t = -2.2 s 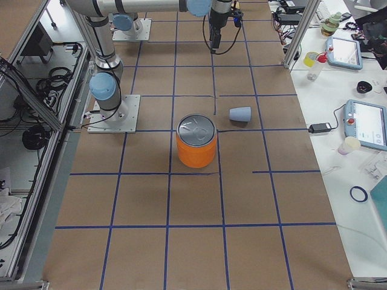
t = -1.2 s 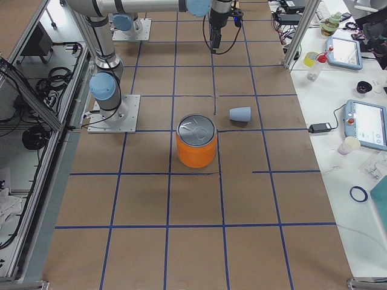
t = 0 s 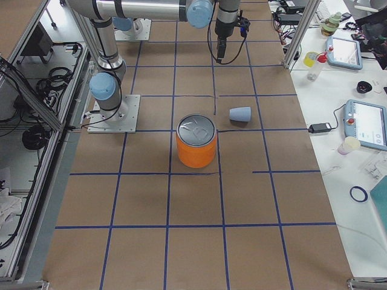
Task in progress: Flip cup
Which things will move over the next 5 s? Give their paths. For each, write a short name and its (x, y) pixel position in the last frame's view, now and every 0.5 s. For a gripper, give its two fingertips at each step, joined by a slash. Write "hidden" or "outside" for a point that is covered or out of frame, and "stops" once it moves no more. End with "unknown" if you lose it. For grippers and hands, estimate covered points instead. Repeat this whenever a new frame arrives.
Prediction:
light blue cup: (240, 114) (240, 114) (240, 114) (240, 114) (240, 114) (240, 114) (239, 103) (237, 80) (233, 63) (229, 59) (225, 55)
robot's right gripper: (219, 50)/(219, 63) (234, 69)/(234, 82) (240, 91)/(240, 103) (240, 102)/(240, 114) (239, 107)/(239, 119) (238, 111)/(237, 122) (241, 106)/(241, 115) (241, 77)/(247, 86) (228, 60)/(239, 62) (221, 54)/(232, 54) (218, 53)/(229, 52)

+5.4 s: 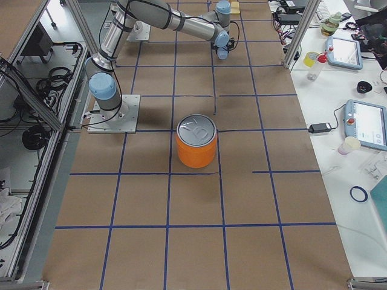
robot's left gripper: outside outside outside outside outside (213, 18)/(216, 14) (220, 30)/(223, 25) (222, 39)/(224, 33) (223, 43)/(224, 38) (222, 46)/(223, 41) (223, 44)/(223, 44)
robot's right gripper: (217, 53)/(228, 53) (215, 53)/(228, 52) (216, 46)/(230, 46) (217, 44)/(229, 51) (216, 45)/(222, 56) (215, 47)/(217, 58) (217, 51)/(218, 63) stops

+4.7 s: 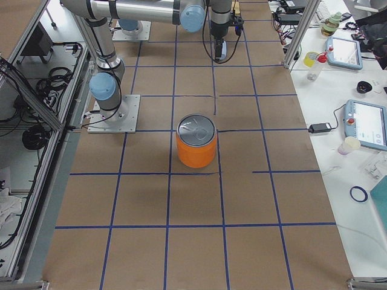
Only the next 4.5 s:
light blue cup: (220, 50) (221, 48) (224, 41) (227, 34) (229, 27) stops
robot's left gripper: (223, 45)/(223, 42) (224, 44)/(224, 43) (226, 38)/(227, 38) (230, 25)/(230, 26) (233, 20)/(233, 20) (233, 22)/(233, 23) (234, 19)/(234, 24) (231, 9)/(231, 17) outside/(220, 3) outside

